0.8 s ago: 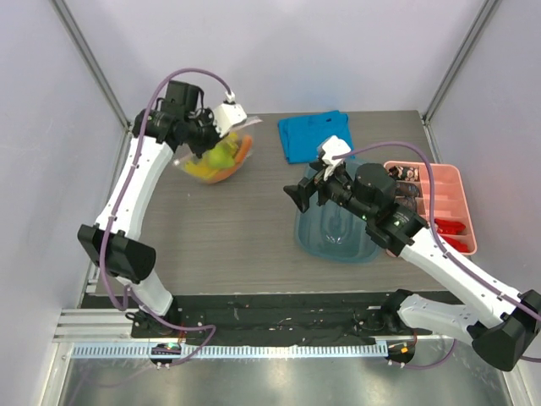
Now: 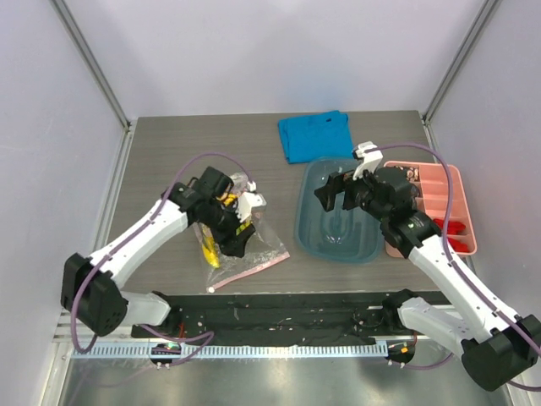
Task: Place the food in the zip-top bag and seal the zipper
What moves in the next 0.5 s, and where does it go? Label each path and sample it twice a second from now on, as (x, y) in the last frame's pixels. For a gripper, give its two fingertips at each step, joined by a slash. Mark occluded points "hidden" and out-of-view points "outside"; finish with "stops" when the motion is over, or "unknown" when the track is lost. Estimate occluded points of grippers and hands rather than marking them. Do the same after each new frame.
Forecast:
robot's left gripper: (235, 237)/(244, 256) (200, 177)/(223, 186)
robot's right gripper: (317, 190)/(343, 181) (336, 181)/(362, 180)

